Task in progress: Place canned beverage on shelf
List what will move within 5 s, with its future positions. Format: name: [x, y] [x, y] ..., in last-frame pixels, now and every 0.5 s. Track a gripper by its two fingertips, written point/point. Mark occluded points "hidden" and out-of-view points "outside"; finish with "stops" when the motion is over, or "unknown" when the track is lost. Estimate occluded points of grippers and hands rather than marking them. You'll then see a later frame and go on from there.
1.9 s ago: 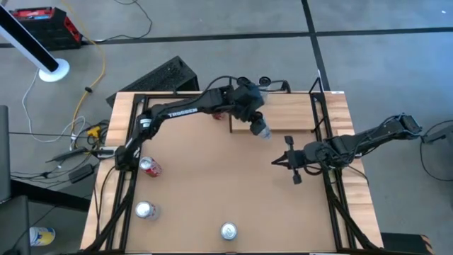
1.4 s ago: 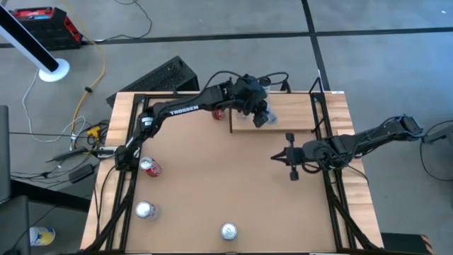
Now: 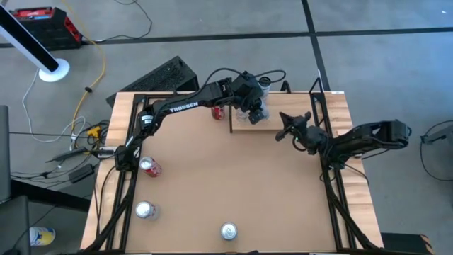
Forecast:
robot's left gripper: [257, 98]/[262, 108] [257, 98]/[262, 108] [257, 98]/[263, 108] [257, 98]/[263, 108] [258, 97]/[264, 107] [264, 102]/[269, 112] [266, 100]/[271, 110] [265, 97]/[271, 107] [264, 97]/[270, 109] [265, 92]/[273, 107] [253, 83]/[261, 100]
robot's right gripper: [280, 113]/[280, 113] [270, 117]/[270, 117] [270, 117]/[270, 117] [270, 117]/[270, 117] [270, 117]/[270, 117] [270, 118]/[270, 117] [270, 117]/[270, 117] [270, 117]/[270, 117] [270, 117]/[270, 117] [270, 118]/[270, 117] [271, 123]/[272, 123]

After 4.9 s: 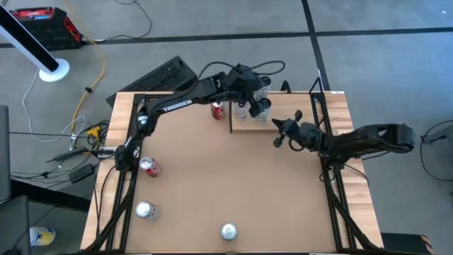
red soda can: [218, 108] [218, 108] [218, 108] [218, 108] [218, 108] [218, 108] [218, 108] [218, 108] [217, 108] [215, 109] [216, 121]
robot's left gripper: [257, 84]/[266, 100] [216, 84]/[225, 101] [199, 93]/[209, 109] [196, 107]/[204, 122] [195, 109]/[203, 124] [197, 109]/[204, 125] [208, 96]/[217, 109] [217, 94]/[226, 105] [215, 92]/[225, 104] [214, 97]/[222, 106] [214, 107]/[220, 116]
robot's right gripper: [272, 120]/[272, 119] [267, 134]/[267, 134] [261, 129]/[261, 128] [257, 121]/[257, 121] [259, 116]/[259, 116] [257, 137]/[257, 137] [260, 158]/[260, 158] stops

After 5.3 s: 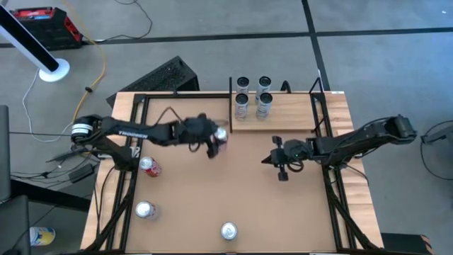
red soda can: [220, 139] [238, 163] [264, 154] [272, 153] stops
robot's left gripper: [222, 127]/[227, 139] [237, 150]/[241, 163] [270, 144]/[272, 157] [277, 140]/[280, 154] [269, 127]/[272, 147] [217, 115]/[223, 135] [179, 123]/[182, 143] [175, 123]/[180, 143] [174, 120]/[181, 140] stops
robot's right gripper: [261, 162]/[261, 162] [272, 172]/[271, 171] [283, 161]/[283, 160] [283, 159]/[283, 158] [282, 159]/[282, 158] [277, 158]/[277, 156] [276, 150]/[279, 142] [268, 158]/[274, 147] [269, 157]/[273, 144] stops

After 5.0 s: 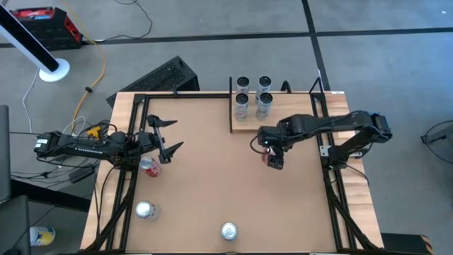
red soda can: [270, 154] [270, 153] [270, 152] [271, 152] [271, 152] hidden hidden [289, 114] stops
robot's right gripper: [272, 159]/[276, 144] [271, 158]/[274, 142] [271, 155]/[275, 140] [272, 158]/[275, 143] [275, 157]/[278, 144] [288, 132]/[292, 119] [290, 119]/[294, 105] [290, 118]/[295, 103] [288, 110]/[297, 96] [293, 134]/[298, 128] [292, 134]/[292, 133]

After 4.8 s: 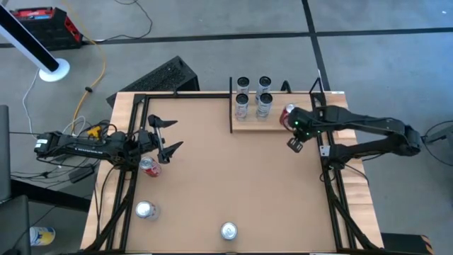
red soda can: [288, 115] [288, 115] [288, 115] [288, 115] [288, 115] [288, 115] [286, 114] [284, 111] [283, 109] [282, 107] [282, 103]
robot's right gripper: [294, 136]/[295, 136] [290, 131]/[290, 131] [291, 125]/[291, 125] [295, 129]/[295, 129] [292, 127]/[292, 127] [295, 121]/[295, 121] [290, 115]/[290, 115] [291, 115]/[291, 114] [289, 114]/[289, 114] [286, 110]/[286, 110] [287, 105]/[287, 105]

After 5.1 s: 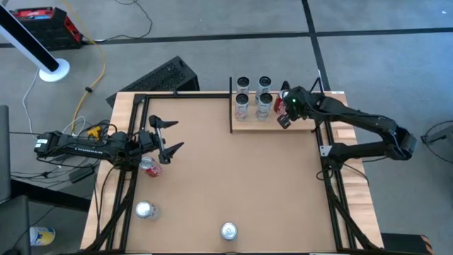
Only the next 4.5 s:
robot's left gripper: [178, 122]/[183, 142] [178, 122]/[183, 141] [178, 122]/[183, 141] [178, 122]/[184, 142] [178, 122]/[183, 141] [177, 121]/[184, 141] [180, 122]/[186, 139] [171, 129]/[181, 141] [142, 147]/[159, 155] [141, 158]/[157, 167]
robot's right gripper: [286, 108]/[286, 108] [284, 102]/[284, 102] [283, 103]/[283, 103] [282, 105]/[283, 105] [286, 98]/[286, 98] [288, 97]/[288, 97] [278, 137]/[279, 137] [262, 156]/[262, 156] [264, 166]/[264, 166] [265, 167]/[265, 166]

